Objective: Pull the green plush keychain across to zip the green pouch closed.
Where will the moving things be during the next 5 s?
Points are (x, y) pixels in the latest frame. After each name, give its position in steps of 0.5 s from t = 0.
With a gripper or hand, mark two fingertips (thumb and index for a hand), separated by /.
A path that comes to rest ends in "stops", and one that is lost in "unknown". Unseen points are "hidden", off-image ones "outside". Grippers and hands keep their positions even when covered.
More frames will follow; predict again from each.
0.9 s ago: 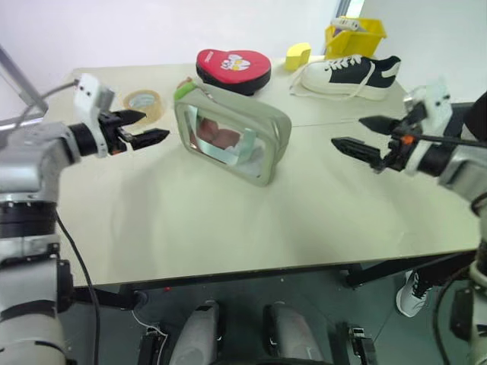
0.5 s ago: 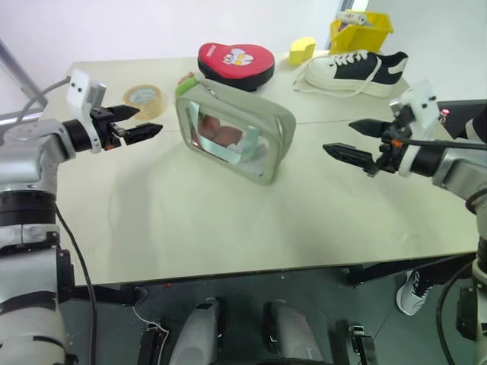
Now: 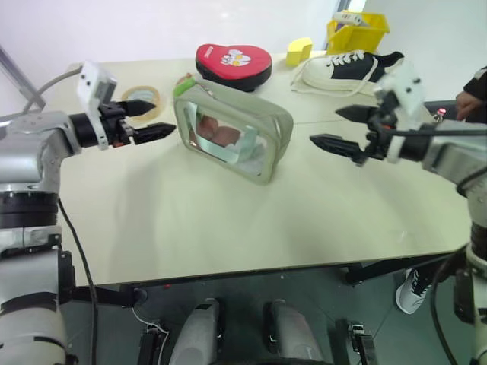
green zippered pouch: (234, 129) (234, 129) (231, 131) (241, 135) (235, 147) (232, 156) (234, 158) stops
green plush keychain: (184, 85) (184, 85) (181, 89) (185, 106) (175, 122) (168, 131) (169, 134) (171, 136) (173, 135) (175, 136) (196, 125)
left gripper: (157, 106)/(177, 127) (169, 109)/(190, 135) (168, 116)/(190, 141) (161, 115)/(183, 138) (162, 116)/(184, 139) (160, 116)/(182, 139) (150, 116)/(172, 138) (151, 118)/(172, 139) (157, 121)/(177, 141) (167, 130)/(174, 137) (190, 117)/(194, 121)
right gripper: (335, 112)/(309, 138) (255, 96)/(237, 124) (231, 111)/(225, 123) (247, 115)/(244, 123) (245, 128)/(243, 135) (251, 134)/(248, 149) (274, 127)/(269, 161) (283, 140)/(278, 156) (281, 144)/(277, 151) stops
bystander's hand: (458, 119)/(458, 113) (459, 123)/(456, 117) (457, 122)/(454, 117) (456, 121)/(453, 116) (452, 118)/(449, 113) (450, 117)/(447, 112) outside (453, 121)/(449, 116) stops

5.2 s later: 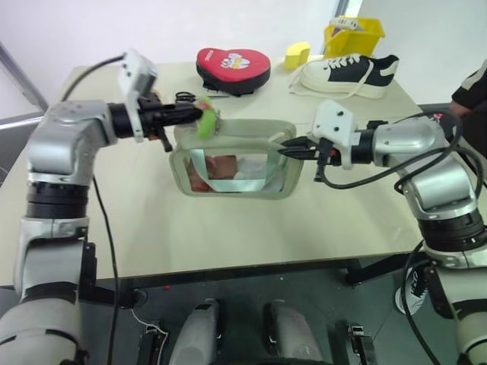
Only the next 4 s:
green zippered pouch: (236, 158) (235, 159) (236, 160) (237, 161) (240, 160) (245, 159) (245, 159) (247, 158) (250, 158)
green plush keychain: (205, 119) (222, 128) (232, 130) (232, 129) (236, 127) (243, 123) (254, 117) (297, 127) (324, 170)
left gripper: (200, 109)/(204, 113) (198, 127)/(205, 140) (183, 141)/(194, 167) (187, 146)/(193, 153) (190, 144)/(196, 150) (195, 143)/(201, 150) (195, 144)/(201, 150) (196, 143)/(202, 150) (199, 143)/(205, 150)
right gripper: (280, 144)/(277, 151) (279, 144)/(276, 151) (279, 144)/(276, 151) (280, 138)/(276, 152) (274, 116)/(266, 156) (234, 100)/(227, 138) (249, 111)/(244, 123) (290, 120)/(287, 126) (320, 166)/(317, 171)

